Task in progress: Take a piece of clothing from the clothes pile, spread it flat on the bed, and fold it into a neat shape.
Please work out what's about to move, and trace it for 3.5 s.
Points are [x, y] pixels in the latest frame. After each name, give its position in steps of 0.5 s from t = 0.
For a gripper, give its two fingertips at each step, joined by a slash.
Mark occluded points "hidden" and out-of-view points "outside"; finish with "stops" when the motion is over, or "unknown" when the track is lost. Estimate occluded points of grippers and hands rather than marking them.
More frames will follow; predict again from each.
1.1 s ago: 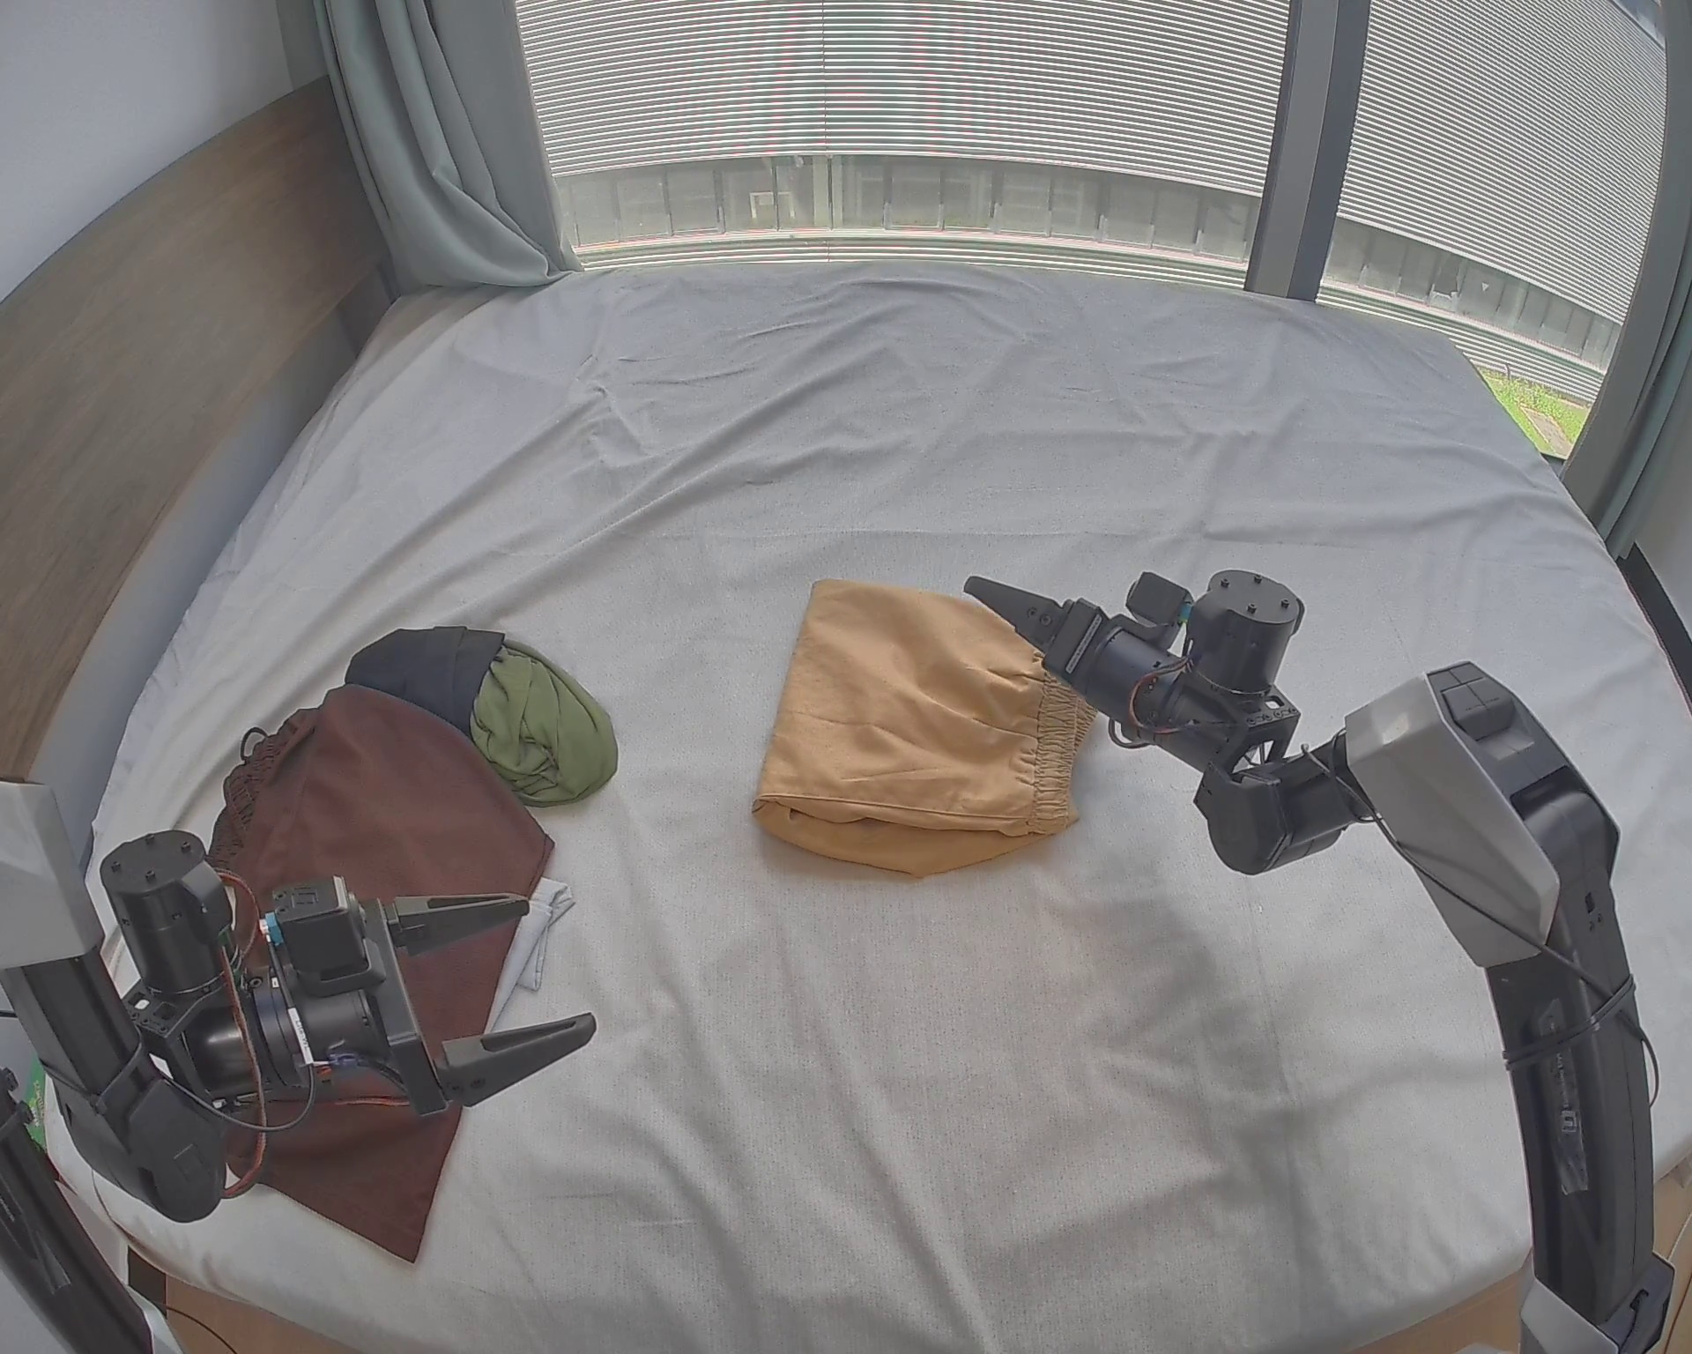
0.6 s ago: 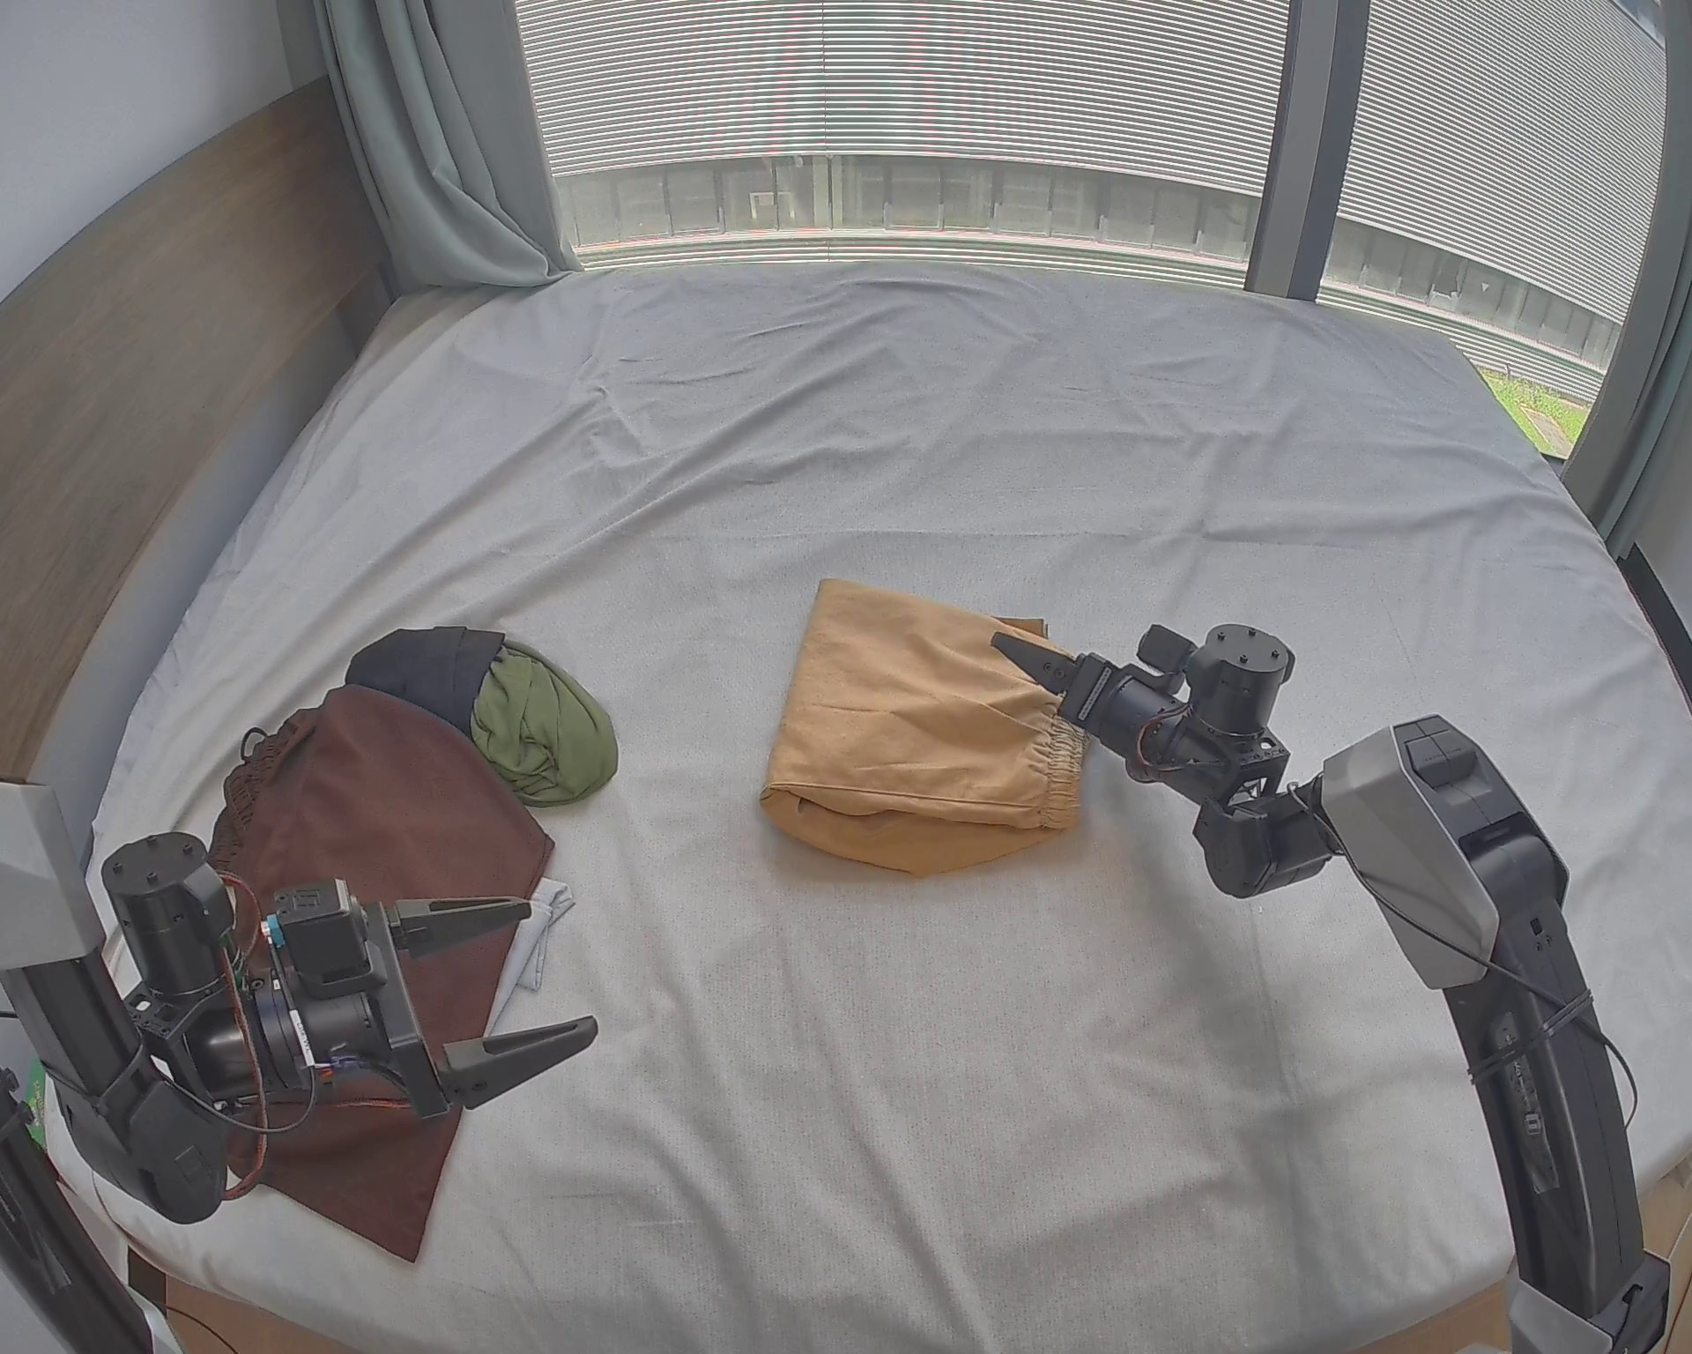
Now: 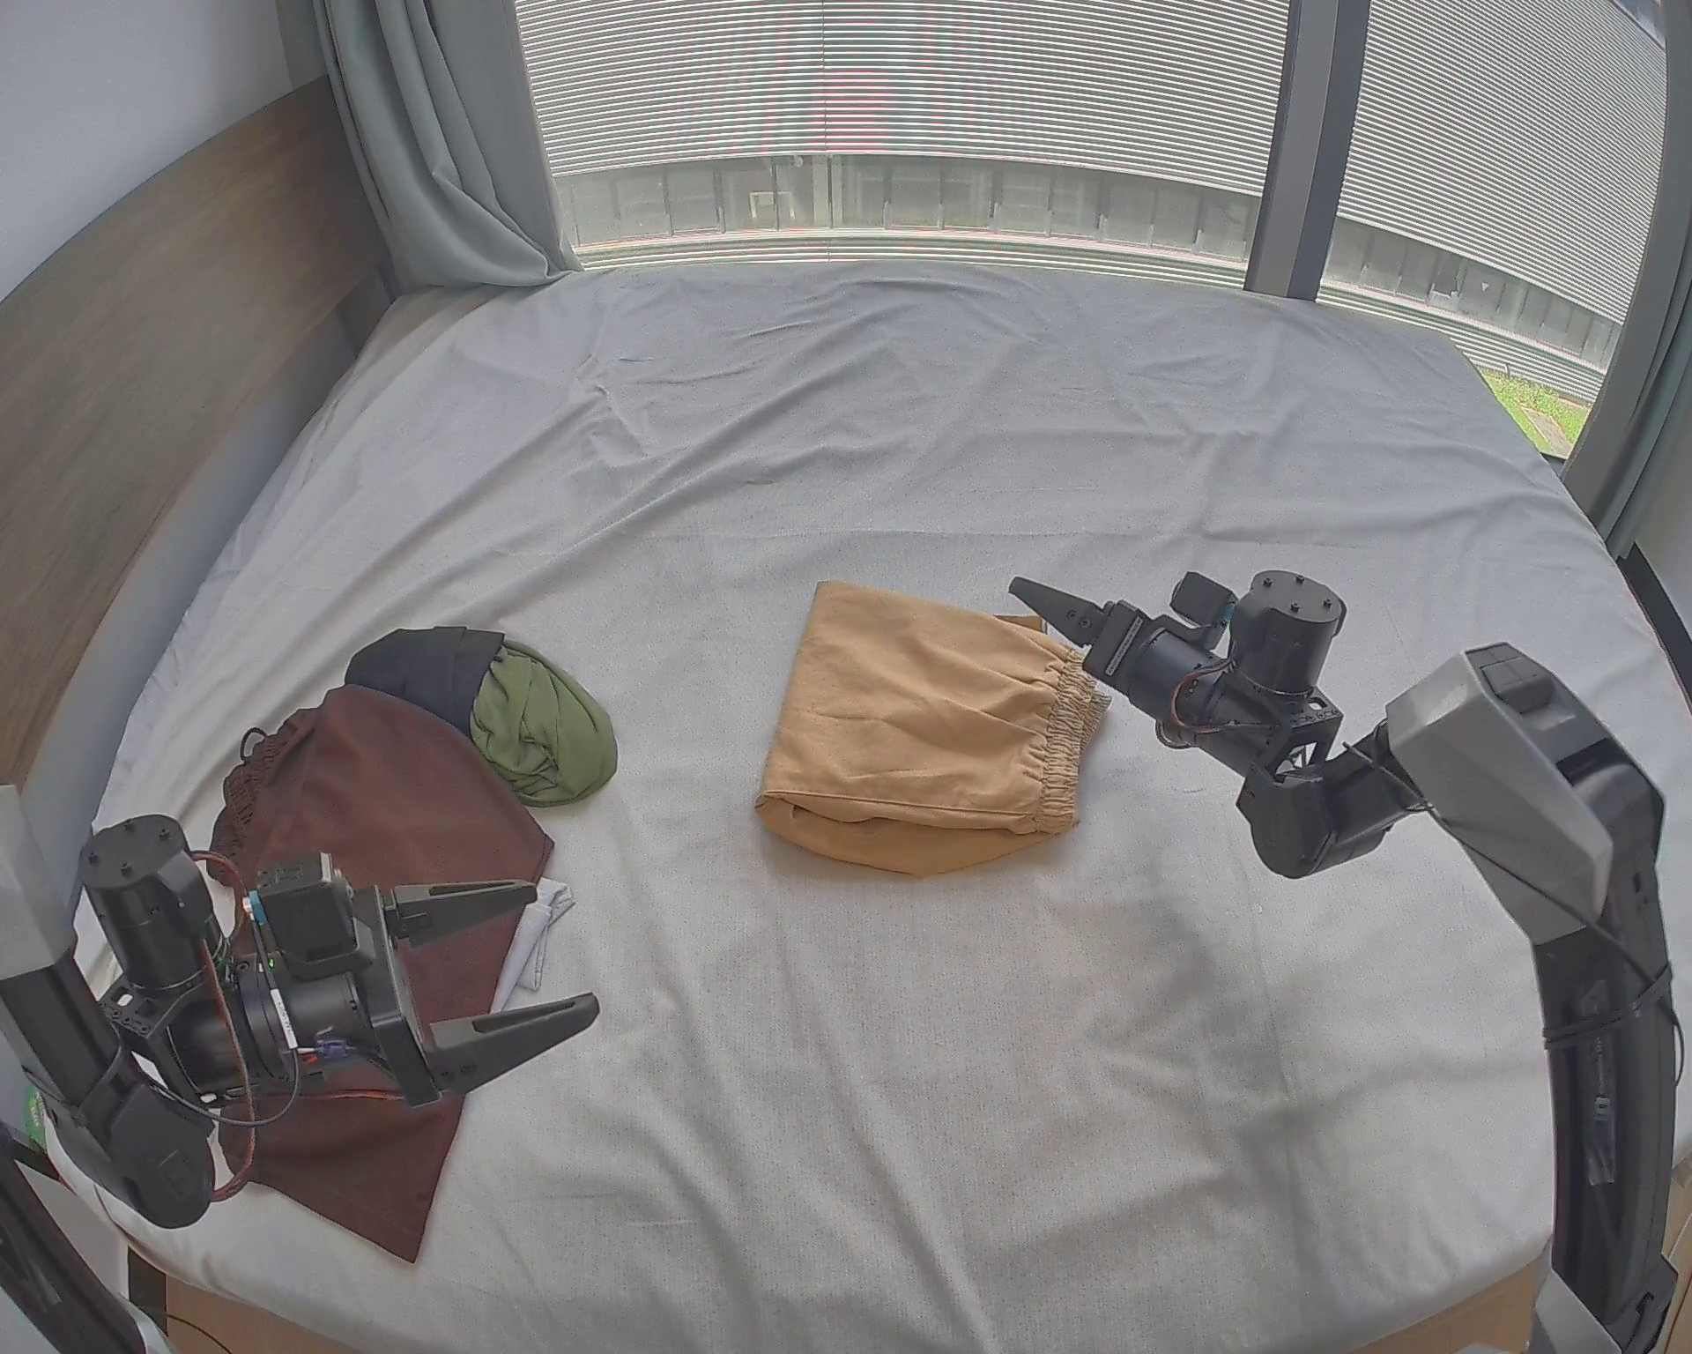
robot's left gripper: [533, 897]/[590, 1007] [457, 843]/[432, 1031] [277, 1176]/outside outside outside [39, 1210]/outside [69, 1081]/[161, 1198] [45, 1114]/[147, 1148]
robot's right gripper: [1016, 583]/[1073, 619] [1065, 622]/[1152, 622] [1446, 588]/[1513, 557] outside [1657, 1089]/outside [1591, 1145]/[1680, 1056] [1593, 1140]/[1684, 1056] [1582, 1157]/[1670, 1065]

